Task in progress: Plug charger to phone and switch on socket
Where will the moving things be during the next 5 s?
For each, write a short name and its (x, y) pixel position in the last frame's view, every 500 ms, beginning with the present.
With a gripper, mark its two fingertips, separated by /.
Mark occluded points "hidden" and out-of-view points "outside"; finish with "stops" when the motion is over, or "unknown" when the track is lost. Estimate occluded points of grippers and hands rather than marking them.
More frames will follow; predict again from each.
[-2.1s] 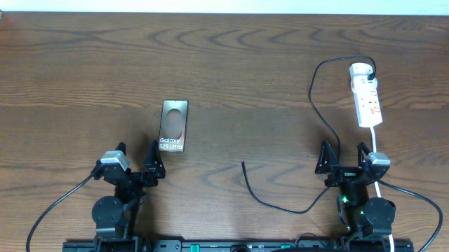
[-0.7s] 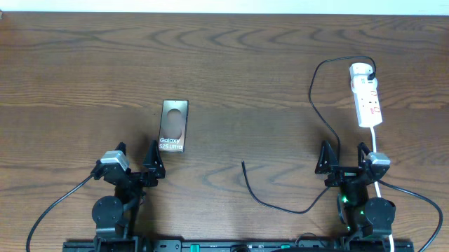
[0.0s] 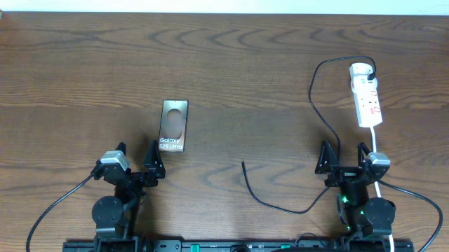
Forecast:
robot's left gripper: (127, 144)/(156, 142) (127, 144)/(156, 142) (121, 129)/(154, 131) (119, 73)/(155, 74) (140, 93)/(169, 90) (149, 104)/(178, 105) (150, 103)/(179, 105) (155, 121)/(183, 122) (163, 123)/(190, 125) (162, 123)/(192, 125) (160, 119)/(191, 122)

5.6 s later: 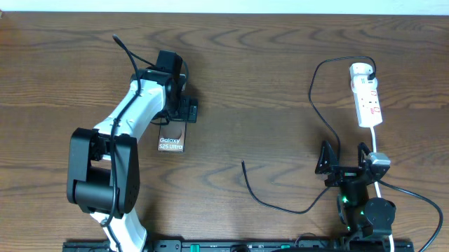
robot's left gripper: (161, 115)/(192, 117) (161, 120)/(191, 122) (160, 121)/(190, 123) (161, 124)/(190, 127) (161, 125)/(190, 128) (161, 125)/(190, 128) (161, 125)/(191, 128) (163, 125)/(188, 127) stops

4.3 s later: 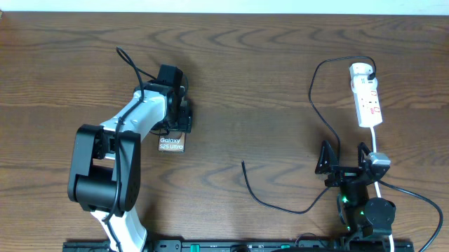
Galaxy smartphone: (173, 126) (173, 126) (173, 124) (173, 120) (173, 113) (174, 98) (166, 92) (162, 90) (159, 88) (150, 99) (130, 125)
robot's left gripper: (165, 125)/(186, 127) (165, 125)/(186, 127) (164, 126)/(186, 127) (164, 127)/(186, 129) (165, 109)/(188, 110) (166, 102)/(188, 91) (169, 103)/(171, 77) (170, 101)/(162, 71) (170, 99)/(161, 69) (151, 113)/(155, 86) (125, 135)/(140, 112)

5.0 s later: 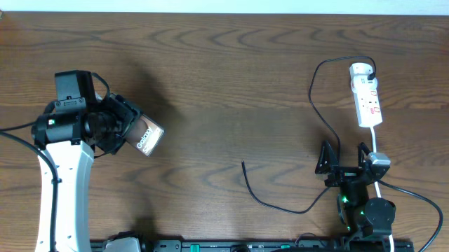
Galaxy smartphone: (130, 125) (128, 127) (128, 127) (128, 127) (129, 127) (133, 129) (138, 128) (148, 127) (158, 129) (161, 129) (163, 129)
robot's left gripper: (125, 135)/(140, 112) (121, 137)/(138, 116) (121, 137)/(139, 116) (122, 137)/(139, 116) (123, 137)/(139, 115) (130, 139)/(137, 113) (140, 141)/(140, 114) (151, 141)/(148, 114) (161, 142)/(157, 115) (164, 142)/(157, 116) (166, 141)/(159, 116)
robot's right gripper: (325, 141)/(358, 144) (325, 141)/(358, 144) (326, 139)/(359, 138) (335, 121)/(377, 118) (288, 67)/(310, 69) (235, 69)/(239, 78) (200, 92)/(203, 94) (178, 108)/(187, 108) (168, 116)/(182, 113) (159, 123)/(176, 120) (158, 125)/(172, 123)

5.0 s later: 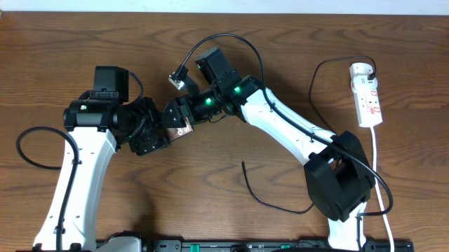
Galaxy smartphone: (163, 129) (163, 129) (163, 129) (163, 129) (163, 128) (163, 126) (182, 100) (215, 71) (176, 51) (168, 56) (162, 61)
robot's left gripper: (166, 141)/(159, 116) (166, 141)/(158, 116) (166, 142)/(158, 116) (166, 141)/(158, 116) (165, 141)/(158, 116) (165, 144)/(159, 112) (177, 121)/(177, 86) (180, 106)/(187, 74) (166, 81)/(175, 52) (158, 74)/(160, 46) (157, 71)/(154, 48)
robot's right gripper: (158, 125)/(172, 123) (162, 124)/(169, 123) (162, 126)/(165, 126) (164, 125)/(164, 125) (164, 125)/(164, 125) (164, 122)/(164, 122) (187, 94)/(187, 95) (218, 67)/(218, 68) (180, 49)/(181, 49) (172, 53)/(172, 54) (163, 61)/(163, 62)

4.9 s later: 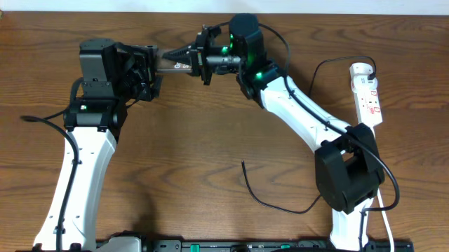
Galaxy smartphone: (162, 61) (160, 64) (160, 63) (160, 63) (159, 63) (159, 63) (159, 66) (157, 66) (142, 65) (140, 70) (143, 76)
robot's left gripper: (159, 72)/(156, 47) (156, 65)/(155, 54) (156, 61)/(155, 56) (156, 61)/(155, 56) (155, 60)/(155, 56) (155, 60)/(155, 57) (154, 61)/(154, 60) (147, 61)/(147, 59) (133, 59)/(133, 58) (147, 56)/(147, 55) (152, 63)/(152, 62)
robot's right gripper: (165, 60)/(165, 60) (163, 62)/(163, 63) (163, 63)/(164, 63) (163, 63)/(164, 63) (163, 62)/(163, 63) (162, 61)/(163, 65) (157, 56)/(163, 77) (158, 45)/(167, 80) (167, 46)/(178, 69) (190, 81)/(212, 96) (236, 103)/(269, 105)

